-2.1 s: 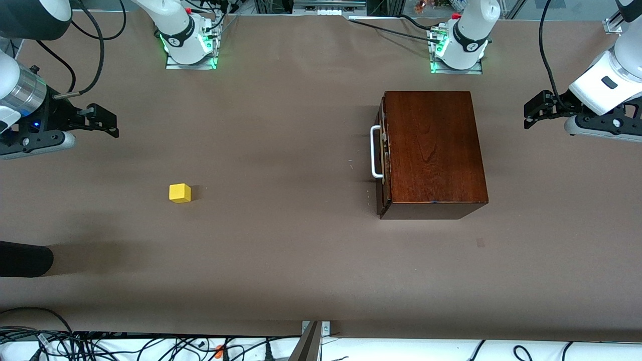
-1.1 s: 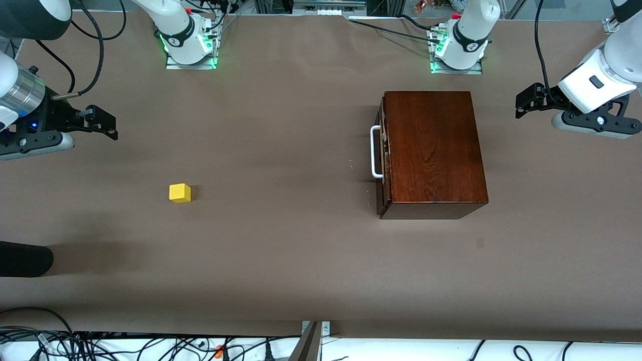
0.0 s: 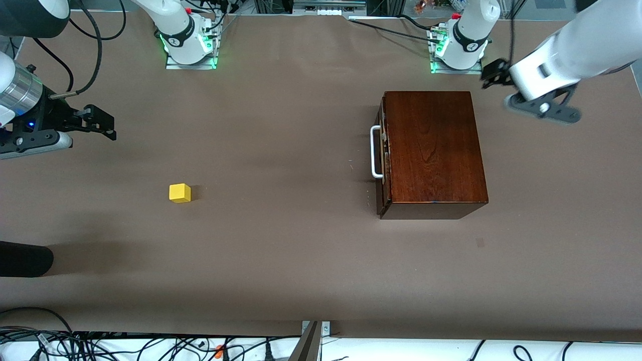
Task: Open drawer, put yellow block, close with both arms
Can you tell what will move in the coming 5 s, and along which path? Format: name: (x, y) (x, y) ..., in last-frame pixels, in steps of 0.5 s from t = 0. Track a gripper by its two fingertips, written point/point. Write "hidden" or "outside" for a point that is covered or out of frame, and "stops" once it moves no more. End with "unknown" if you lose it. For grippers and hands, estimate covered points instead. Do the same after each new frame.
wooden drawer with white handle: (426, 154) (426, 154) (426, 154) (426, 154) (426, 154) (425, 154) (421, 154) (407, 154) (398, 154) stops
robot's left gripper: (485, 84)/(523, 95) (384, 108)/(418, 114) (343, 117)/(373, 120) (345, 136)/(373, 138) (347, 144)/(374, 144) (348, 141)/(375, 142) (341, 143)/(368, 144) (326, 143)/(353, 144) (316, 142)/(343, 143) (313, 141)/(340, 143) (316, 136)/(344, 137)

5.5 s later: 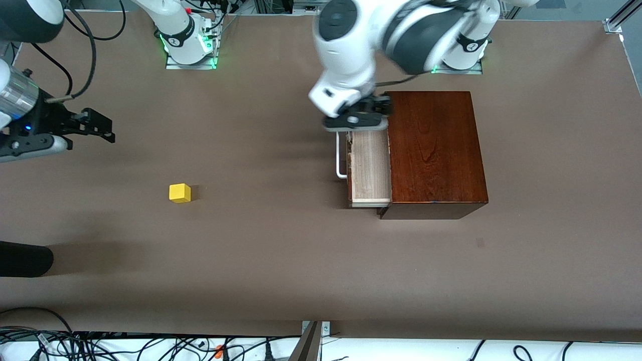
yellow block: (180, 193) (180, 193) (180, 193) (180, 193) (180, 193) (180, 193) (182, 194) (183, 196) hidden (326, 142) (361, 121)
robot's left gripper: (344, 120)/(378, 119) (423, 129)/(463, 129) (511, 138)/(552, 137) (534, 132)/(575, 132) (542, 130)/(583, 130) (541, 125)/(583, 126) (545, 124)/(588, 124) (546, 122)/(588, 122) (545, 122)/(588, 122) (538, 122)/(581, 123) (534, 123)/(576, 125)
robot's right gripper: (73, 146)/(112, 140) (109, 169)/(142, 160) (136, 187)/(165, 180) (158, 195)/(185, 188) (164, 195)/(189, 188) (169, 194)/(190, 188) (173, 193)/(188, 189) (184, 196)/(199, 189) (243, 182)/(256, 170) (320, 146)/(328, 132) (359, 125)/(363, 111)

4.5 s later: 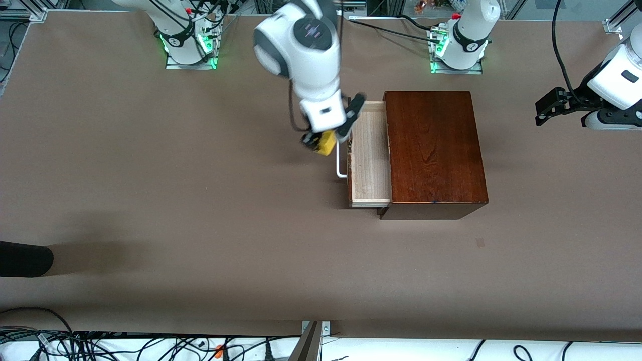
yellow block: (324, 143) (359, 122) (366, 125) (365, 131) (363, 135) stops
robot's left gripper: (539, 122)/(581, 123) (534, 123)/(576, 125) (534, 123)/(576, 125) (531, 123)/(574, 125) (531, 123)/(573, 125) (530, 123)/(573, 125) (522, 120)/(565, 123) (505, 114)/(545, 120) (420, 97)/(453, 115) (355, 112)/(370, 142) (313, 133)/(312, 161)
robot's right gripper: (316, 149)/(324, 134) (359, 125)/(363, 110) (363, 132)/(365, 118) (362, 142)/(362, 128) (361, 144)/(361, 130) (363, 148)/(362, 125) (358, 136)/(362, 110) (271, 182)/(292, 152) (158, 192)/(191, 166) (95, 152)/(131, 132) (95, 133)/(131, 121)

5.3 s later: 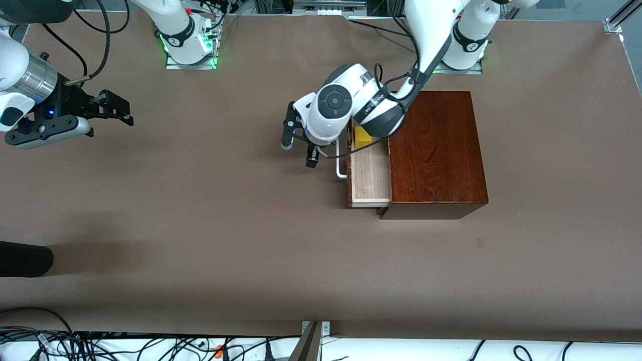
yellow block: (363, 136) (363, 136) (363, 136) (369, 136) (377, 136) (384, 136) hidden hidden hidden hidden hidden
wooden drawer with white handle: (392, 154) (392, 154) (392, 154) (398, 154) (406, 154) (414, 154) (420, 154) (426, 154) stops
robot's left gripper: (315, 133)/(310, 160) (325, 136)/(321, 162) (333, 133)/(328, 160) (335, 133)/(330, 160) (348, 134)/(343, 161) (354, 134)/(350, 161) (363, 136)/(360, 164) (369, 141)/(367, 169) (363, 126)/(366, 155) (404, 117)/(428, 144) (467, 134)/(505, 154)
robot's right gripper: (93, 133)/(130, 123) (84, 133)/(122, 124) (74, 134)/(114, 126) stops

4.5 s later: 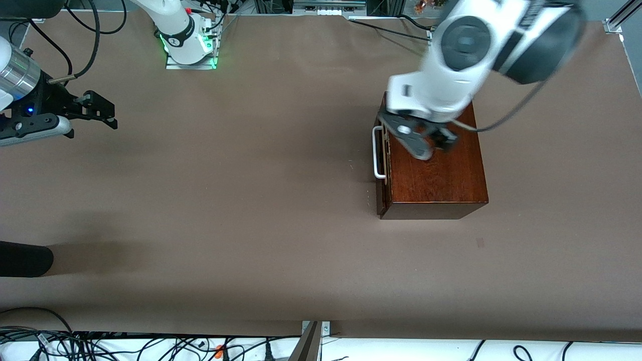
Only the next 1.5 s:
robot's left gripper: (410, 119)/(436, 146) (472, 133)/(511, 151) (528, 131)/(572, 135) (549, 134)/(590, 134)

